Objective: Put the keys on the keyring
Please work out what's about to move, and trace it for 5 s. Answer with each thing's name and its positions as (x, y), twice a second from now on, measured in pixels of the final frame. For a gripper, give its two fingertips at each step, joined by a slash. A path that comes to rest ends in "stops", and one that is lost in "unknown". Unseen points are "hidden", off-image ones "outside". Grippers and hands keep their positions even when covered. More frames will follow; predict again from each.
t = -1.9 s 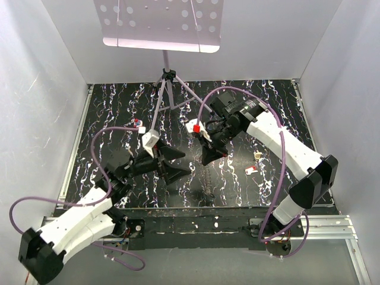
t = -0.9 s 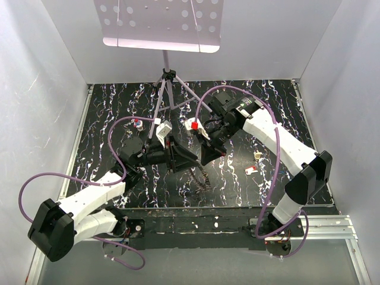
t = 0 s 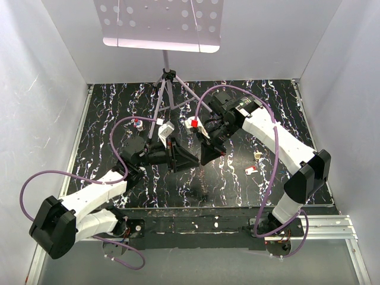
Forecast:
large metal keyring with small rings: (202, 178) (201, 178) (198, 178) (200, 178) (202, 178) (199, 177) (195, 176) (194, 174) (194, 174) (194, 175) (193, 178)
robot's left gripper: (198, 160)/(199, 164) (199, 162)/(200, 165) (200, 164)/(200, 166) (200, 163)/(201, 165) (201, 163)/(201, 164) (197, 164)/(197, 165) (192, 163)/(193, 163) (191, 159)/(191, 159) (191, 157)/(191, 158) (192, 158)/(192, 159) (190, 156)/(193, 163)
robot's right gripper: (201, 164)/(201, 164) (201, 164)/(201, 164) (201, 164)/(201, 164) (201, 164)/(201, 164) (201, 164)/(201, 164) (202, 168)/(199, 161) (200, 164)/(197, 156) (197, 162)/(194, 156) (195, 164)/(193, 159) (193, 162)/(193, 161) (193, 163)/(193, 163)

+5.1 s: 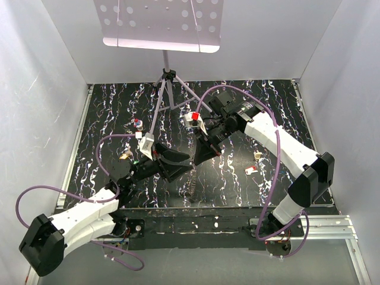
robot's left gripper: (189, 156)/(192, 165) (191, 157)/(193, 163) (192, 160)/(193, 164) (193, 160)/(194, 163) (193, 161)/(194, 163) (193, 162)/(194, 164) (194, 163)/(194, 164) (191, 165)/(192, 165) (187, 168)/(187, 169) (188, 168)/(188, 169) (188, 158)/(188, 159)
robot's right gripper: (194, 163)/(194, 163) (195, 165)/(195, 165) (195, 165)/(195, 165) (195, 165)/(195, 165) (195, 166)/(195, 166) (194, 166)/(194, 166) (194, 166)/(194, 166) (195, 170)/(192, 162) (213, 165)/(208, 152) (220, 169)/(215, 156) (207, 162)/(203, 153)

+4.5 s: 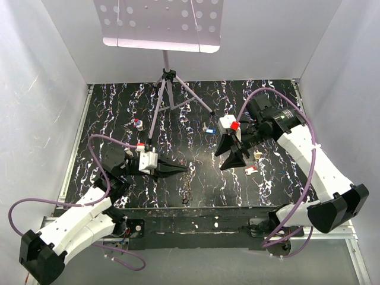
large metal keyring with small rings: (188, 182) (190, 173) (192, 170) (188, 172) (190, 176) (194, 174) (196, 172) (193, 169) (193, 168) (192, 169) (190, 172)
robot's left gripper: (188, 168)/(188, 169) (188, 157)/(188, 158) (186, 151)/(186, 151) (185, 155)/(185, 156) (185, 158)/(186, 159) (192, 155)/(192, 155) (191, 152)/(191, 153) (190, 151)/(190, 152) (190, 150)/(190, 151) (189, 151)/(190, 152) (186, 150)/(188, 156)
robot's right gripper: (219, 169)/(215, 156) (207, 162)/(202, 153) (197, 160)/(193, 153) (216, 156)/(215, 147) (232, 164)/(234, 156) (202, 160)/(198, 150) (198, 167)/(195, 158) (192, 156)/(191, 152) (190, 155)/(190, 154) (190, 156)/(190, 156) (189, 157)/(189, 157)

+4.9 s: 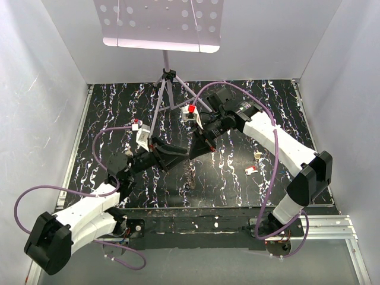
large metal keyring with small rings: (189, 172) (191, 172) (192, 173) (191, 173) (190, 173) (189, 173) (189, 173) (187, 173) (184, 175) (181, 178) (179, 180)
robot's left gripper: (187, 150)/(188, 155) (184, 154)/(186, 159) (187, 156)/(188, 158) (188, 155)/(189, 156) (189, 155)/(189, 156) (189, 156)/(190, 157) (190, 156)/(190, 157) (185, 159)/(185, 160) (181, 161)/(181, 162) (177, 165)/(177, 166) (177, 166)/(177, 168)
robot's right gripper: (189, 157)/(189, 157) (189, 157)/(189, 157) (188, 157)/(188, 157) (189, 158)/(189, 158) (189, 158)/(189, 158) (190, 159)/(190, 159) (190, 159)/(190, 159) (196, 161)/(193, 152) (229, 163)/(229, 153) (251, 171)/(255, 166) (246, 167)/(250, 162)

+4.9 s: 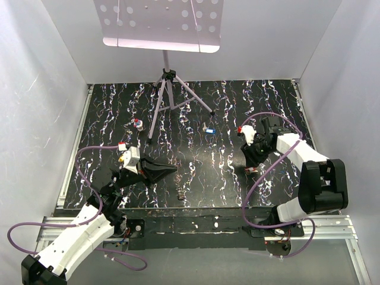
large metal keyring with small rings: (179, 180) (180, 181) (181, 181) (181, 181) (180, 180) (180, 180) (179, 172) (179, 157) (183, 159) (180, 153) (181, 158)
key with red tag: (252, 170) (252, 170) (252, 170) (252, 170) (252, 170) (251, 171) (240, 168) (221, 160) (200, 157) (194, 149) (190, 148)
robot's left gripper: (177, 166)/(177, 168) (177, 167)/(177, 168) (177, 167)/(177, 168) (177, 166)/(177, 167) (177, 166)/(177, 167) (176, 166)/(177, 167) (177, 165)/(177, 166) (182, 138)/(182, 139) (179, 139)/(179, 141) (179, 140)/(180, 141) (179, 144)/(179, 145)
robot's right gripper: (247, 166)/(251, 161) (244, 167)/(248, 163) (244, 169)/(247, 165) (244, 170)/(246, 167) (244, 171)/(245, 169) (245, 171)/(245, 171) (247, 160)/(247, 160) (239, 128)/(239, 128) (204, 157)/(204, 157) (194, 144)/(194, 144) (190, 143)/(190, 143)

